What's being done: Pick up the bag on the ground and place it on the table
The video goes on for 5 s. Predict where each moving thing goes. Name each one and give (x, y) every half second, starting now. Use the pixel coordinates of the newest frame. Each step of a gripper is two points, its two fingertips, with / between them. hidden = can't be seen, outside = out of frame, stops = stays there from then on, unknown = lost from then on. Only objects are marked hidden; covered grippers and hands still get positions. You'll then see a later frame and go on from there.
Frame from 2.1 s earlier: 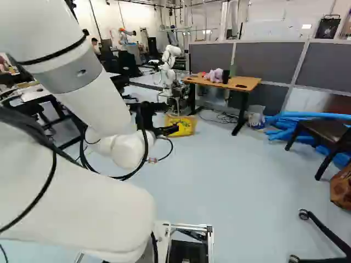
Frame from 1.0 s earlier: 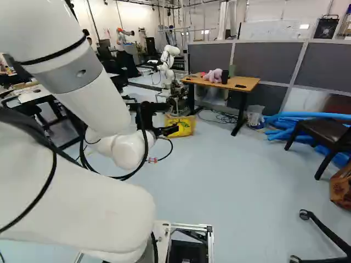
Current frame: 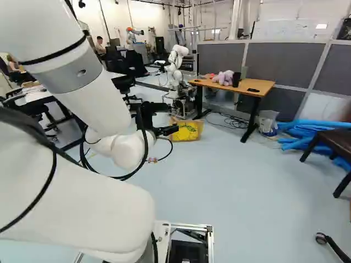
yellow lemon-print tote bag: (186, 130) (188, 134) (190, 139) (190, 145) (190, 153) (189, 163) (188, 172) (188, 181) (187, 188) stops

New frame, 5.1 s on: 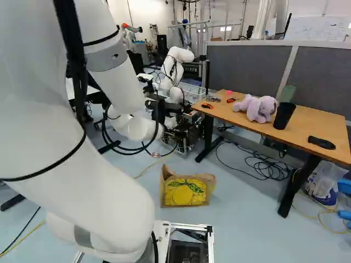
black robot gripper: (185, 135)/(183, 130) (187, 140)/(186, 135) (189, 145)/(188, 139) (191, 149)/(190, 143) (192, 151)/(192, 145) (194, 153)/(193, 147) (194, 157)/(194, 152) (192, 163)/(193, 158) (189, 168)/(191, 163) (187, 172)/(188, 167) (185, 176)/(187, 171)

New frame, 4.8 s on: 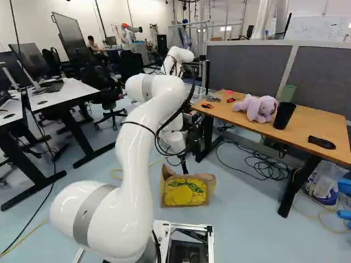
yellow lemon-print tote bag: (187, 189) (187, 189) (187, 189) (187, 189) (187, 189) (187, 189) (187, 188) (187, 187) (188, 185) (188, 183) (185, 180)
black robot gripper: (186, 175)/(187, 170) (185, 178)/(186, 172) (184, 181)/(184, 175) (183, 184)/(183, 178) (183, 186)/(183, 180) (183, 189)/(183, 182) (183, 188)/(183, 182) (184, 186)/(184, 182) (184, 183)/(184, 181) (185, 180)/(185, 178) (185, 176)/(185, 174)

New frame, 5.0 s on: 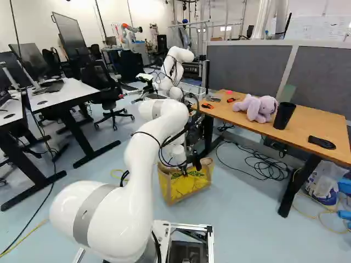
yellow lemon-print tote bag: (185, 180) (183, 178) (182, 175) (182, 174) (182, 171) (181, 168) (180, 164) (180, 161) (180, 158) (179, 155) (177, 152)
black robot gripper: (185, 176)/(185, 174) (186, 173)/(186, 171) (187, 170)/(187, 168) (187, 166)/(187, 165) (188, 163)/(188, 161) (188, 159)/(188, 158) (188, 156)/(188, 155) (187, 153)/(187, 151) (187, 150)/(187, 148) (185, 147)/(185, 145) (184, 145)/(184, 143)

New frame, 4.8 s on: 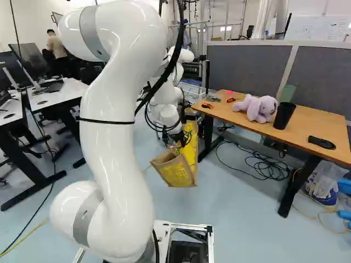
yellow lemon-print tote bag: (178, 153) (176, 151) (174, 148) (173, 145) (171, 142) (170, 138) (169, 131) (168, 125) (167, 118) (167, 112) (164, 109)
black robot gripper: (184, 146)/(184, 144) (183, 144)/(183, 142) (181, 141)/(181, 140) (179, 138)/(179, 137) (178, 134)/(178, 133) (176, 130)/(176, 128) (175, 124)/(175, 122) (174, 118)/(175, 116) (174, 111)/(174, 110) (173, 106)/(173, 104) (171, 102)/(172, 100)

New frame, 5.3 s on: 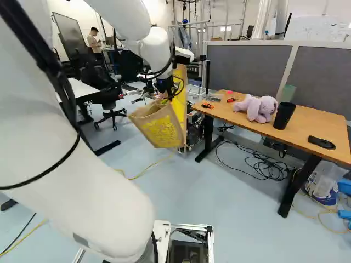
yellow lemon-print tote bag: (163, 107) (165, 103) (162, 101) (159, 100) (156, 98) (153, 95) (152, 91) stops
black robot gripper: (170, 99)/(171, 98) (173, 95)/(173, 93) (171, 89)/(171, 87) (168, 83)/(169, 81) (167, 76)/(167, 74) (166, 68)/(166, 66) (165, 61)/(165, 60) (164, 56)/(165, 54) stops

